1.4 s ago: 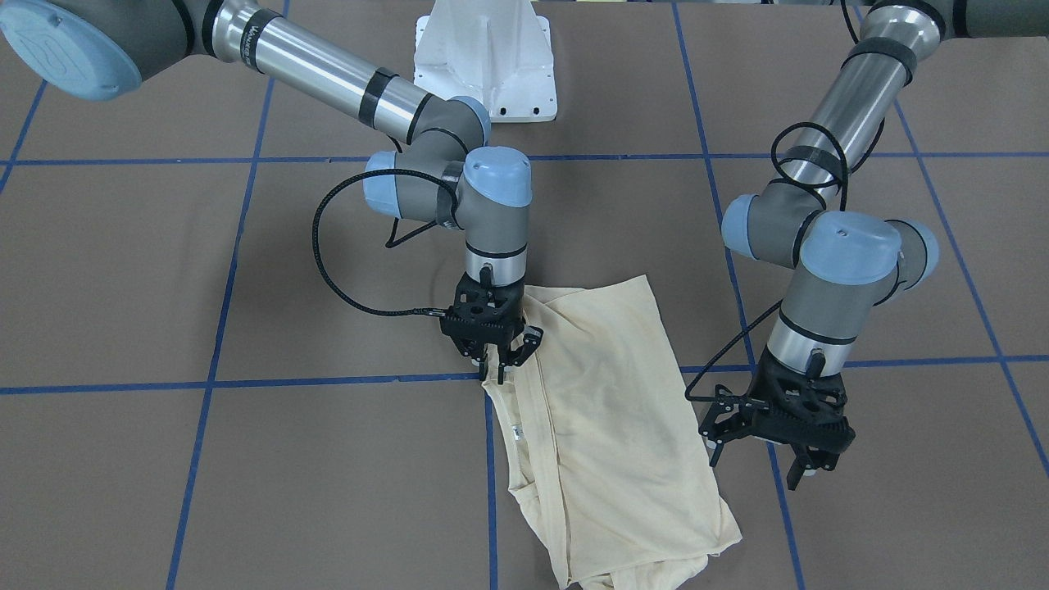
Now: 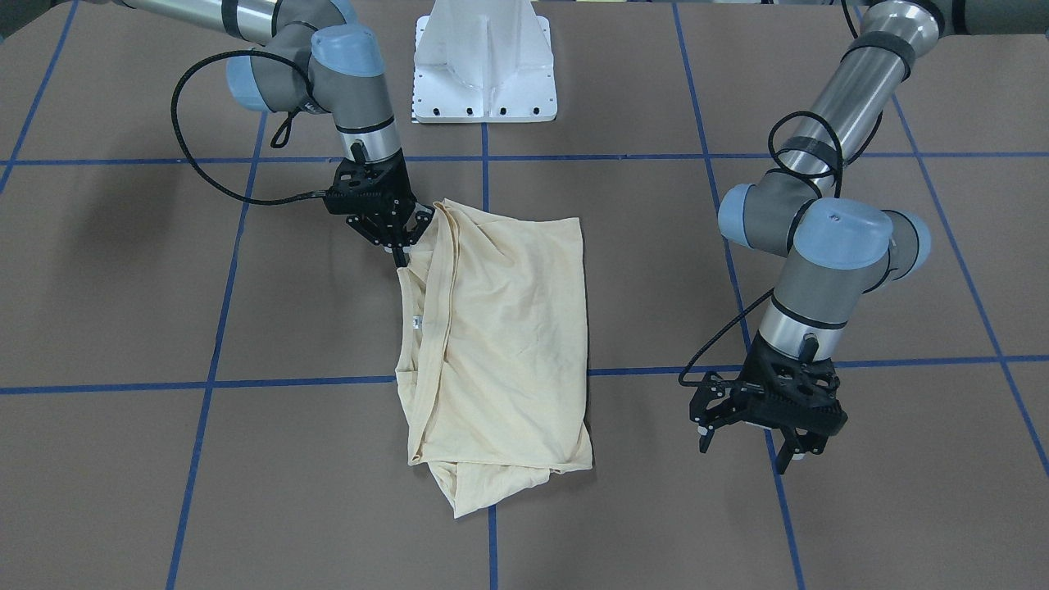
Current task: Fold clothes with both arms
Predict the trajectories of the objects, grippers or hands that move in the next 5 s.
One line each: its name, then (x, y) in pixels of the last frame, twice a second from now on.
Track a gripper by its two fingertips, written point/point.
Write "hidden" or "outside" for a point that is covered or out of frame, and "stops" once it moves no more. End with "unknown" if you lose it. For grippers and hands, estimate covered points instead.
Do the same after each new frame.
robot's left gripper: (775, 469)/(705, 449) (773, 467)/(703, 446) (775, 462)/(705, 441) (776, 461)/(706, 441) (775, 461)/(706, 441) (771, 459)/(702, 439) (770, 459)/(701, 439) (766, 457)/(698, 437) (762, 455)/(694, 435) stops
robot's right gripper: (405, 266)/(402, 266) (456, 253)/(417, 252) (483, 253)/(429, 249) (476, 248)/(422, 246) (465, 252)/(411, 251) (459, 255)/(405, 254) (461, 251)/(407, 250) (450, 249)/(396, 247) (400, 241)/(344, 238) (389, 240)/(331, 237) (441, 274)/(382, 275)

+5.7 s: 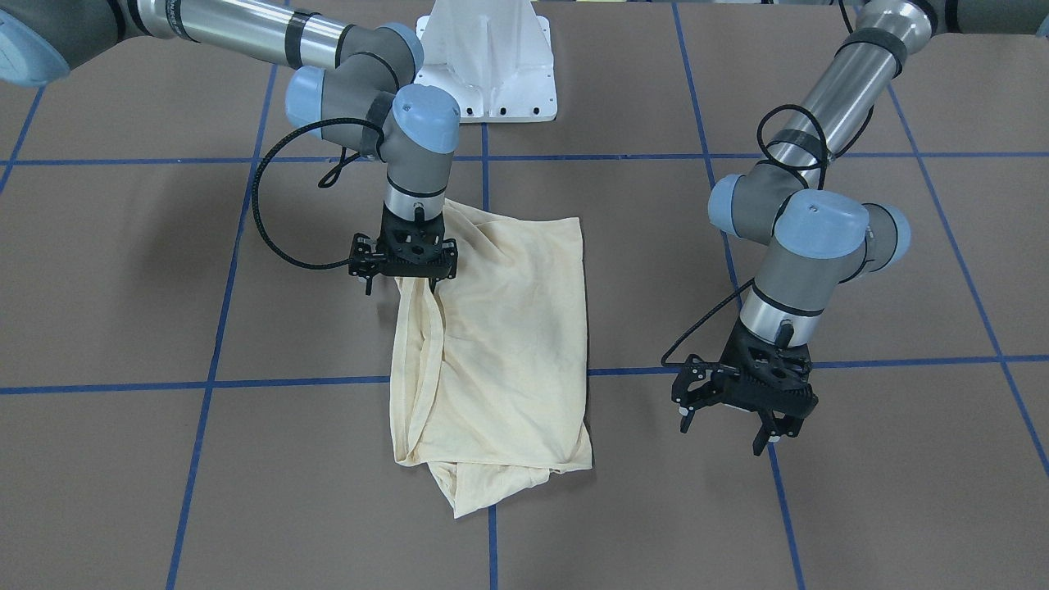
robot's left gripper: (752, 451)/(686, 430) (751, 450)/(685, 429) (743, 446)/(677, 425) (681, 355)/(623, 334) (637, 258)/(587, 240) (604, 238)/(558, 227) (581, 234)/(562, 230) (581, 234)/(561, 230) (580, 231)/(560, 227) (578, 229)/(561, 225) (568, 226)/(567, 225)
robot's right gripper: (427, 293)/(371, 292) (397, 300)/(339, 297) (362, 287)/(299, 286) (392, 264)/(330, 266) (398, 247)/(340, 248) (399, 243)/(343, 245) (401, 242)/(344, 244) (401, 242)/(344, 244) (401, 241)/(344, 243) (402, 241)/(345, 243) (408, 238)/(353, 239)

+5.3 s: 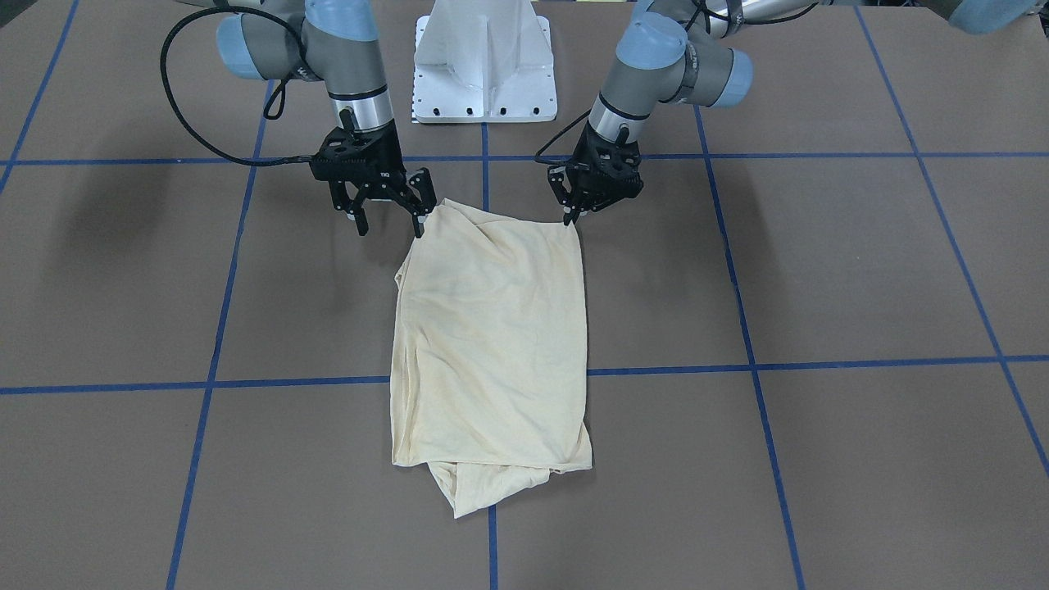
cream shirt: (493, 351) (493, 351) (493, 351) (493, 351) (493, 351) (493, 351) (493, 351) (493, 351) (493, 347) (492, 323) (490, 302)
robot's left gripper: (568, 225)/(567, 225) (567, 224)/(566, 224) (566, 222)/(565, 222) (566, 222)/(565, 222) (565, 221)/(564, 221) (565, 220)/(564, 220) (564, 221)/(564, 220) (564, 220)/(563, 220) (560, 213)/(559, 213) (542, 161)/(541, 161) (538, 110)/(538, 110)
robot's right gripper: (418, 237)/(367, 235) (421, 248)/(385, 246) (437, 262)/(409, 260) (428, 268)/(399, 267) (425, 268)/(399, 267) (422, 269)/(401, 268) (420, 270)/(398, 268) (412, 270)/(403, 269) (410, 266)/(409, 266) (402, 228)/(402, 228) (386, 196)/(385, 196)

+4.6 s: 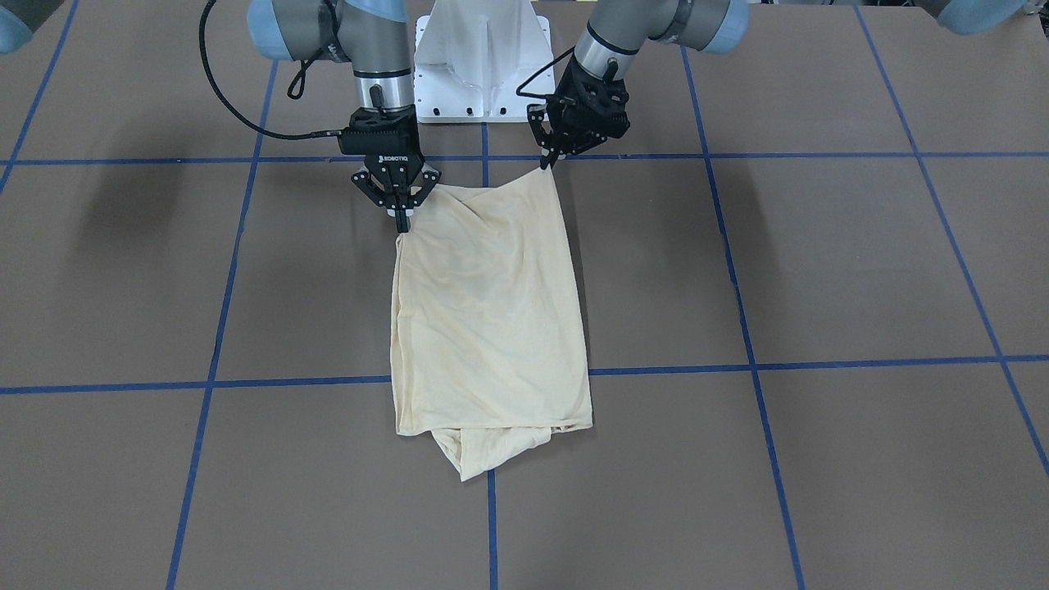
cream shirt: (492, 318) (489, 298) (487, 277) (490, 294) (494, 318) (500, 336) (510, 346) stops
robot's left gripper: (539, 143)/(538, 143) (540, 114)/(539, 113) (545, 135)/(543, 135) (572, 198)/(571, 198) (586, 317)/(585, 317) (619, 391)/(617, 390) (701, 397)/(650, 379) (783, 395)/(718, 366) (801, 396)/(737, 366) stops
robot's right gripper: (397, 216)/(396, 216) (386, 199)/(386, 199) (391, 222)/(391, 222) (397, 266)/(396, 266) (397, 311)/(396, 311) (405, 332)/(399, 332) (461, 314)/(412, 313) (558, 295)/(499, 283) (560, 312)/(513, 298) (543, 326)/(505, 315) (537, 338)/(498, 328)

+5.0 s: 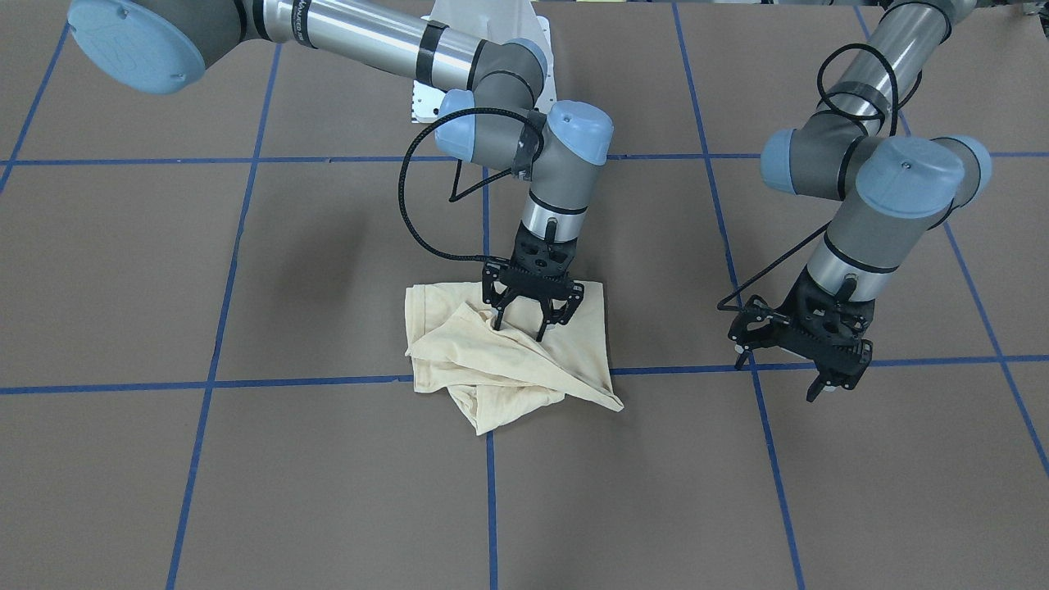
robot's left gripper: (806, 396)/(740, 367) (806, 396)/(741, 367) (808, 396)/(743, 367) (811, 388)/(745, 359) (862, 315)/(792, 289) (1021, 263)/(938, 237) outside outside outside outside outside
robot's right gripper: (536, 339)/(498, 329) (501, 391)/(462, 386) (493, 442)/(454, 441) (501, 391)/(433, 392) (352, 321)/(277, 327) (96, 286)/(9, 303) outside outside outside outside outside

